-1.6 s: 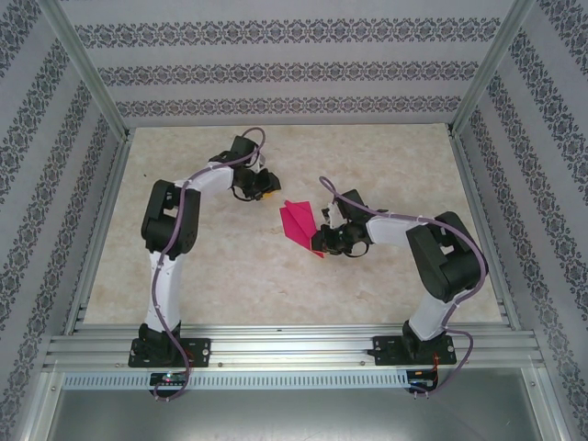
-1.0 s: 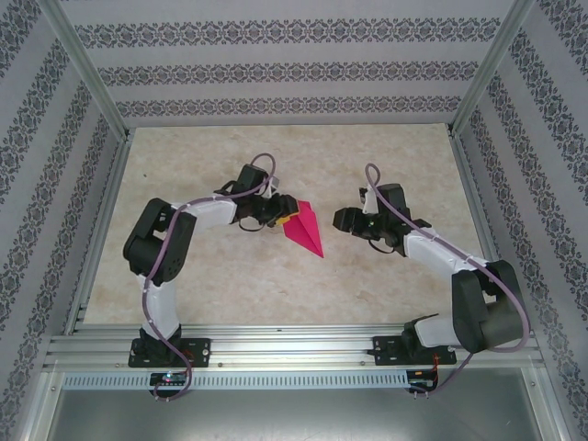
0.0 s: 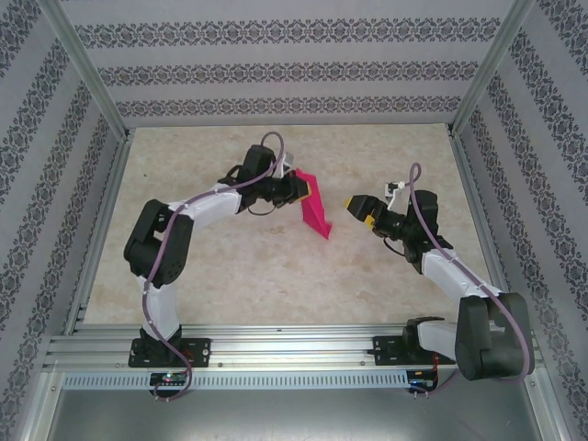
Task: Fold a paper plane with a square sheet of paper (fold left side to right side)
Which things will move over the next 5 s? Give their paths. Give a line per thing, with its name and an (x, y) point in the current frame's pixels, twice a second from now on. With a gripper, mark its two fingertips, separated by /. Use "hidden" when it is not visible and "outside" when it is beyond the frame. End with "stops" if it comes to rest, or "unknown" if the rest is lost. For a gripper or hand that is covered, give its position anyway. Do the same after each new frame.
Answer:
pink folded paper: (313, 202) (316, 190) (318, 177) (320, 171) (319, 175) (318, 178) (323, 183) (317, 208) (311, 228) stops
robot's left gripper: (310, 193)/(310, 193) (318, 154)/(318, 154) (319, 157)/(319, 157) (317, 160)/(317, 160) (317, 165)/(317, 165) (316, 167)/(318, 166) (259, 168)/(278, 163) (176, 193)/(204, 179) (183, 198)/(211, 183) (242, 206)/(262, 196) (293, 215)/(307, 209)
robot's right gripper: (344, 203)/(357, 214) (327, 198)/(331, 204) (329, 198)/(333, 203) (345, 202)/(350, 208) (319, 194)/(321, 200) (321, 199)/(323, 201) (324, 202)/(327, 202) (325, 227)/(328, 224) (309, 248)/(317, 235) (314, 236)/(341, 222) (341, 207)/(368, 212)

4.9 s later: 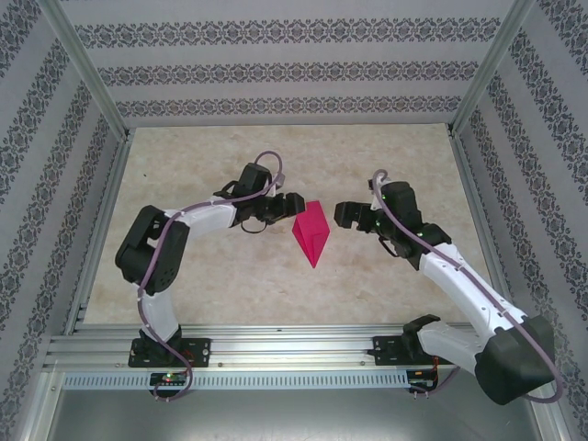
pink folded paper: (311, 230) (310, 234) (308, 238) (311, 237) (311, 237) (312, 236) (314, 242) stops
robot's left gripper: (288, 215)/(304, 209) (303, 217)/(307, 216) (298, 224)/(298, 224) (304, 223)/(304, 222) (305, 223)/(306, 223) (305, 222)/(306, 221) (278, 201)/(290, 202) (308, 237)/(322, 244) (311, 254)/(326, 261) (306, 255)/(323, 263) (308, 257)/(325, 266)
robot's right gripper: (337, 210)/(366, 213) (344, 209)/(366, 216) (331, 223)/(344, 229) (324, 218)/(331, 223) (322, 222)/(326, 225) (324, 225)/(324, 225) (327, 230)/(327, 230) stops

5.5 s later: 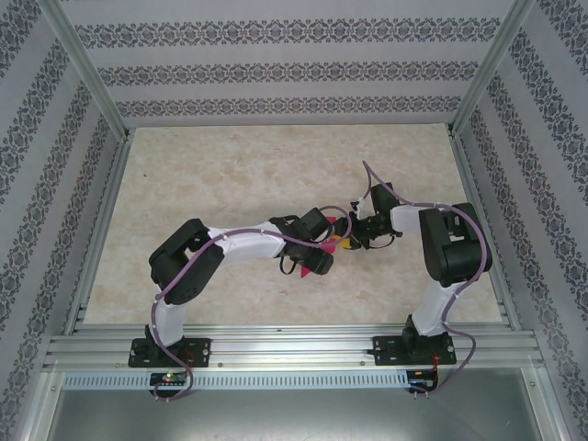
pink folded paper: (315, 242) (314, 242) (313, 241) (313, 241) (314, 241) (314, 241) (313, 237) (310, 233) stops
robot's left gripper: (307, 257)/(324, 266) (306, 257)/(323, 266) (303, 256)/(321, 267) (303, 255)/(320, 268) (306, 257)/(316, 265) (312, 259)/(314, 260) (313, 254)/(313, 254) (307, 250)/(307, 250) (307, 248)/(307, 248) (305, 247)/(309, 247) (297, 239)/(305, 237)
robot's right gripper: (327, 236)/(333, 242) (329, 242)/(332, 245) (330, 240)/(330, 240) (329, 238)/(329, 239) (329, 238)/(330, 239) (333, 228)/(337, 232) (340, 228)/(349, 235) (319, 239)/(327, 245) (312, 231)/(319, 236) stops

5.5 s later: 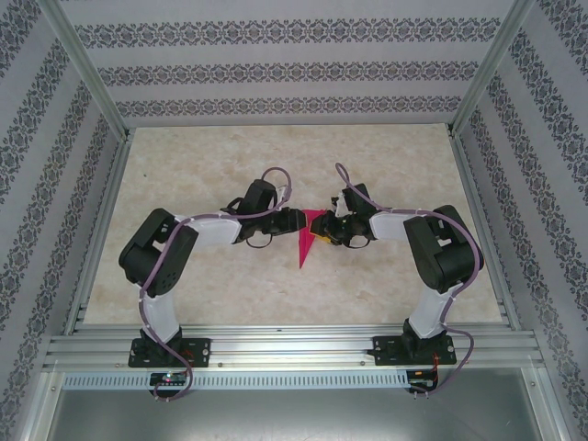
robot's right gripper: (309, 232)/(316, 236) (309, 232)/(316, 236) (309, 232)/(316, 237) (309, 232)/(316, 236) (309, 232)/(316, 237) (309, 232)/(316, 237) (309, 231)/(316, 236) (310, 222)/(314, 224) (307, 228)/(310, 230) stops

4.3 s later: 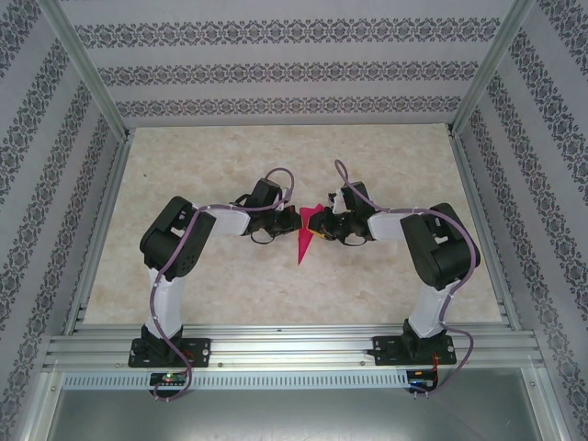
robot's left gripper: (300, 226)/(301, 225) (300, 225)/(300, 225) (292, 221)/(297, 219) (298, 236)/(301, 235) (309, 244)/(312, 243) (304, 251)/(307, 251) stops

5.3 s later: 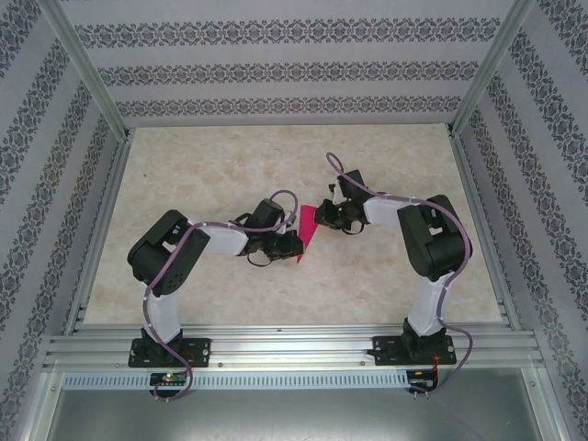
robot's left gripper: (303, 254)/(303, 253) (303, 254)/(303, 253) (303, 254)/(303, 253) (303, 254)/(303, 253) (303, 254)/(303, 254) (303, 254)/(303, 253) (303, 254)/(303, 253) (301, 259)/(301, 259) (294, 270)/(295, 270) (308, 250)/(309, 250) (303, 257)/(304, 257)
robot's right gripper: (315, 220)/(318, 221) (328, 201)/(332, 203) (316, 208)/(320, 210) (308, 218)/(312, 219) (318, 208)/(321, 209) (333, 198)/(338, 199) (304, 220)/(309, 221) stops

